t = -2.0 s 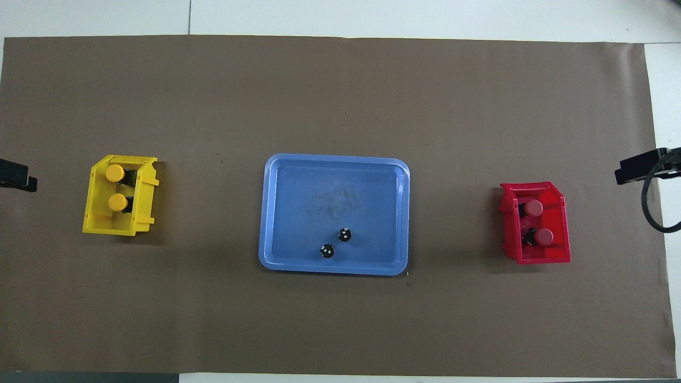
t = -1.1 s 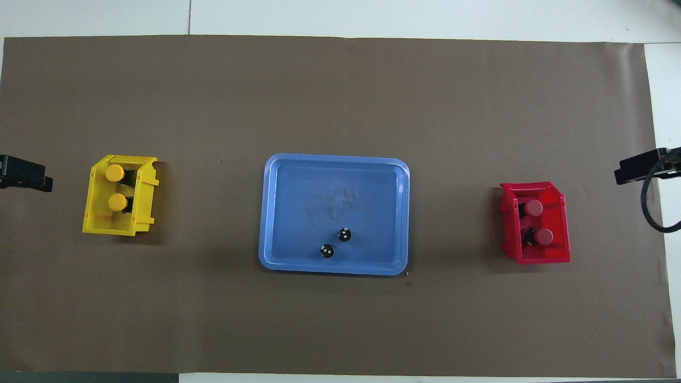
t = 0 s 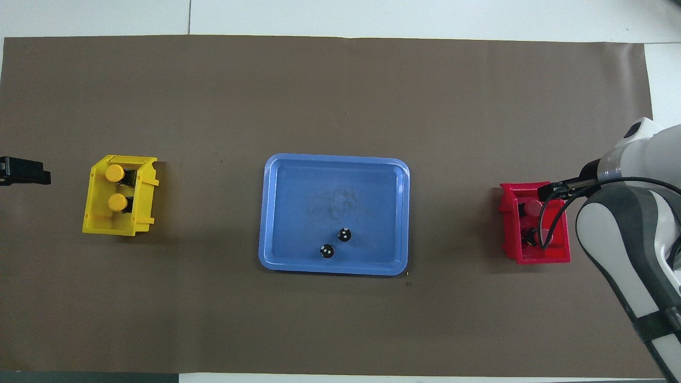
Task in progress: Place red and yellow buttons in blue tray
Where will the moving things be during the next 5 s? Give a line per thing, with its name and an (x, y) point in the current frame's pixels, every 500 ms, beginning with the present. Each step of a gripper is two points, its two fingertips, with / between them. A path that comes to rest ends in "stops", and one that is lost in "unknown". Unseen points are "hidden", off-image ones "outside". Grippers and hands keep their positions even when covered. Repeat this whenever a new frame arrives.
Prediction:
yellow push button: (120, 202) (120, 202) (120, 202) (120, 202) (120, 202) (120, 202) (120, 202) (120, 202) (141, 194) (173, 181) (220, 177)
red push button: (531, 209) (531, 209) (531, 209) (531, 209) (531, 209) (533, 206) (536, 201) (506, 173) hidden hidden hidden
robot's left gripper: (42, 177)/outside (82, 169)/(39, 175) (108, 176)/(72, 184) (119, 185)/(85, 197) (124, 190)/(92, 202) (127, 196)/(97, 209) (129, 197)/(102, 209) (124, 198)/(108, 205) (115, 195)/(98, 202) (155, 170)/(135, 174) (223, 170)/(204, 171)
robot's right gripper: (574, 190)/(542, 195) (559, 199)/(532, 204) (553, 201)/(527, 207) (547, 204)/(522, 209) (547, 205)/(523, 211) (545, 206)/(526, 211) (548, 203)/(532, 208) (555, 168)/(535, 171) (412, 152)/(391, 151) (359, 179)/(341, 179) (360, 193)/(343, 193)

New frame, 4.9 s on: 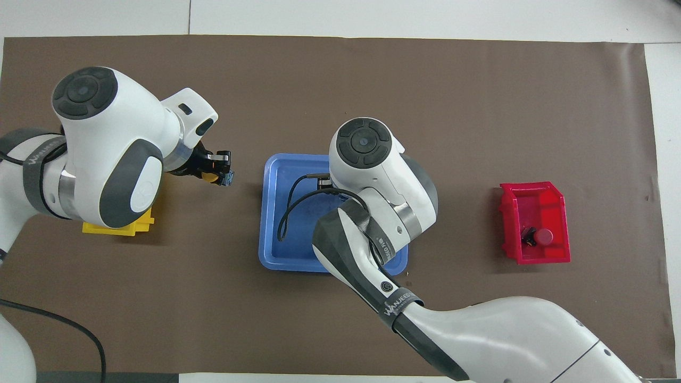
yellow push button: (217, 177) (245, 178) (272, 183) (299, 189) (316, 194) stops
red push button: (539, 236) (539, 236) (539, 236) (539, 236) (539, 236) (539, 236) (539, 236) (539, 236) (539, 236) (538, 236) (526, 187)
robot's left gripper: (220, 171)/(201, 171) (247, 169)/(229, 170) (292, 175)/(274, 178) (310, 179)/(293, 183) (323, 188)/(306, 191) (323, 187)/(304, 191) (337, 176)/(303, 188) (243, 160)/(199, 173) (80, 157)/(36, 166) (106, 162)/(73, 169) (120, 161)/(89, 170)
robot's right gripper: (360, 193)/(342, 192) (369, 190)/(340, 190) (456, 178)/(417, 178) (548, 203)/(513, 212) (564, 228)/(533, 241) (563, 234)/(535, 246) (560, 230)/(534, 240) (555, 230)/(531, 239) (552, 233)/(531, 241) (551, 231)/(535, 237) (546, 183)/(527, 187)

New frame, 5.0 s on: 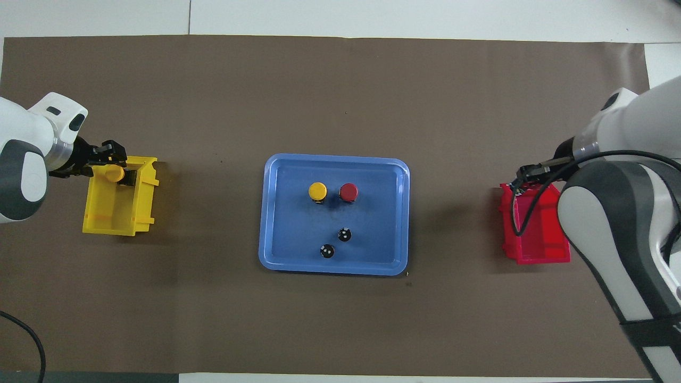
yellow push button: (119, 174) (119, 174) (119, 174) (119, 174) (119, 174) (119, 168) (222, 174) (267, 176) (283, 182) (288, 187) (288, 187)
red push button: (526, 184) (419, 172) (390, 179) hidden hidden (383, 191) stops
robot's left gripper: (121, 161)/(90, 171) (128, 160)/(99, 173) (128, 161)/(100, 174) (122, 162)/(97, 175) (120, 165)/(103, 174) (114, 154)/(93, 163) (243, 163)/(222, 170) (273, 165)/(255, 171) (289, 172)/(271, 177) (294, 177)/(277, 182) (296, 172)/(273, 180)
robot's right gripper: (540, 179)/(521, 183) (414, 170)/(394, 168) (402, 186)/(384, 184) (399, 190)/(382, 189) (398, 194)/(376, 192) (425, 176)/(383, 171) (518, 164)/(469, 150) (638, 174)/(579, 161) outside/(642, 185) outside/(650, 176) outside/(648, 175)

